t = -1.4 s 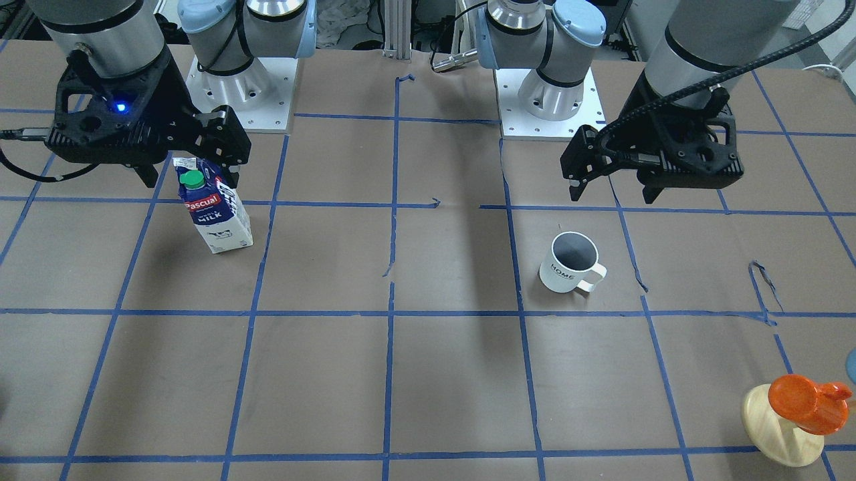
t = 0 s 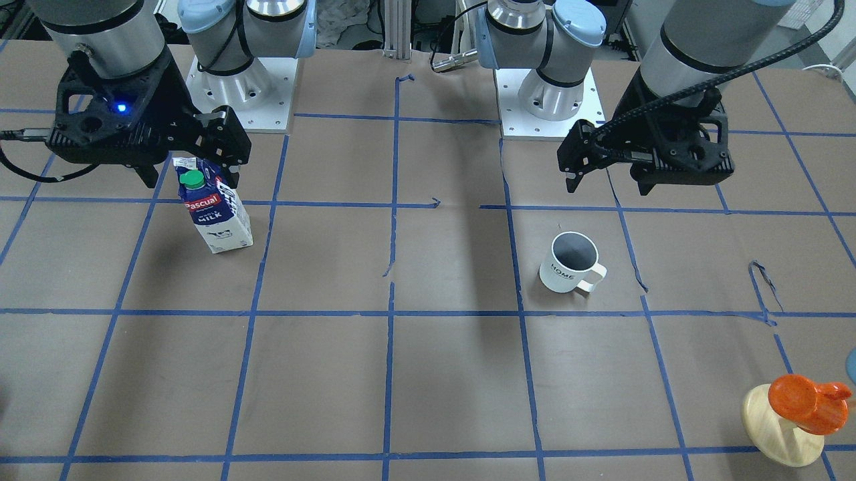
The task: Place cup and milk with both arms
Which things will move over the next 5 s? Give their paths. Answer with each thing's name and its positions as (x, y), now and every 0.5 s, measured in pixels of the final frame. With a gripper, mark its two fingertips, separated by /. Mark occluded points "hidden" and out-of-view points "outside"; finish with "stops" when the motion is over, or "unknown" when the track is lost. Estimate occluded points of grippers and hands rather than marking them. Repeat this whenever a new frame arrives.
blue and white milk carton: (214, 207) (214, 207) (214, 207) (214, 207) (214, 207) (214, 207) (214, 207) (214, 207) (214, 207) (203, 221) (183, 260)
white mug: (571, 263) (571, 263) (571, 263) (571, 263) (571, 263) (571, 263) (571, 263) (571, 263) (571, 263) (574, 268) (575, 289)
robot's left gripper: (641, 193)/(575, 191) (642, 192)/(576, 190) (638, 193)/(573, 191) (638, 202)/(574, 200) (648, 229)/(592, 233) (643, 228)/(596, 236) (634, 233)/(593, 243) (613, 244)/(575, 254) (607, 248)/(572, 258) (595, 260)/(591, 261) (605, 276)/(602, 277)
robot's right gripper: (233, 184)/(158, 183) (233, 184)/(158, 183) (233, 185)/(158, 184) (233, 186)/(159, 185) (233, 194)/(162, 192) (231, 189)/(168, 197) (221, 180)/(164, 190) (223, 176)/(174, 184) (217, 178)/(184, 184) (199, 187)/(177, 191) (179, 223)/(155, 225)

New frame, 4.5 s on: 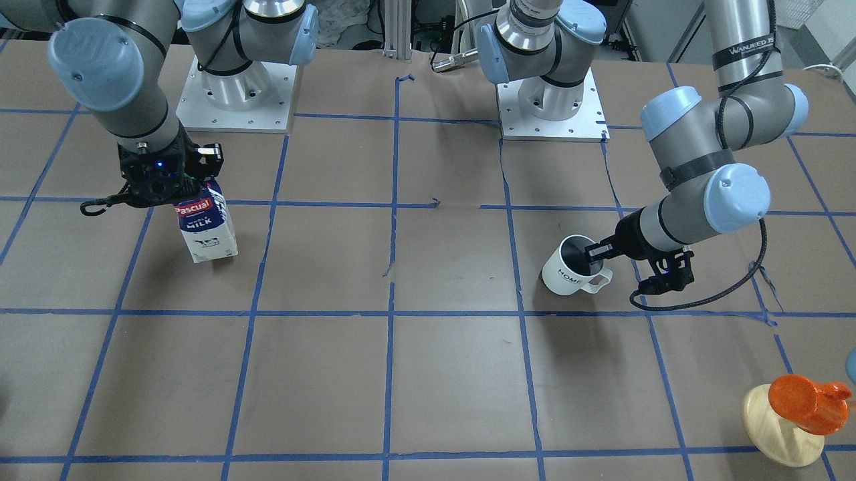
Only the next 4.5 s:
blue and white milk carton: (205, 218) (184, 256) (197, 283) (231, 303) (264, 324) (297, 330) (328, 325) stops
white mug: (574, 266) (575, 287) (540, 304) (483, 317) (426, 331) (400, 337) stops
robot's left gripper: (594, 259)/(589, 260) (606, 274)/(604, 275) (569, 296)/(567, 297) (485, 318)/(483, 319) (428, 327)/(426, 328) (419, 326)/(414, 329) (458, 325)/(418, 344) (554, 321)/(499, 339) (600, 284)/(540, 303) (630, 258)/(570, 272)
robot's right gripper: (202, 186)/(180, 189) (180, 219)/(156, 222) (197, 243)/(173, 245) (248, 253)/(225, 254) (274, 287)/(251, 288) (303, 293)/(280, 294) (336, 288)/(314, 288) (344, 291)/(321, 291) (349, 281)/(289, 280) (283, 213)/(212, 213)

